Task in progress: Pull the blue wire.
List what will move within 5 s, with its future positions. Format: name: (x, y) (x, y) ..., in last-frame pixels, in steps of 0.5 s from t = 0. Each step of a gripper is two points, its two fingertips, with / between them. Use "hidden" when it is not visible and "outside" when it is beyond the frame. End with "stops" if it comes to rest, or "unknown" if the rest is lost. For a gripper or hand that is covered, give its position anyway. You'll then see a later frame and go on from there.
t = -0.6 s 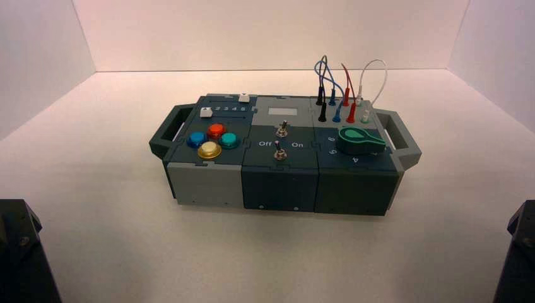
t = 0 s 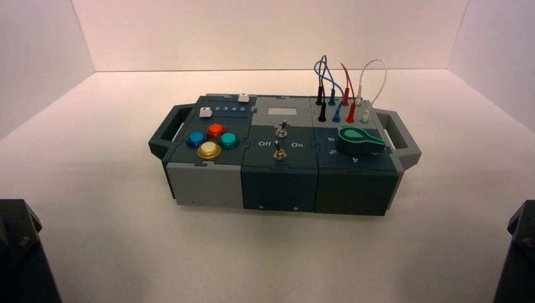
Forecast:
robot's left gripper: outside outside outside (211, 2)/(211, 2) (230, 4)/(230, 4) (236, 9)/(236, 9) (238, 13)/(238, 13) (239, 15)/(239, 15) (240, 11)/(240, 11) stops
robot's right gripper: outside outside (456, 2)/(457, 3) (414, 33)/(452, 37) (393, 66)/(431, 65) (354, 79)/(392, 82) (335, 103)/(375, 105) (321, 104)/(360, 107) (330, 109)/(346, 108) (338, 103)/(344, 102) (332, 88)/(340, 88)

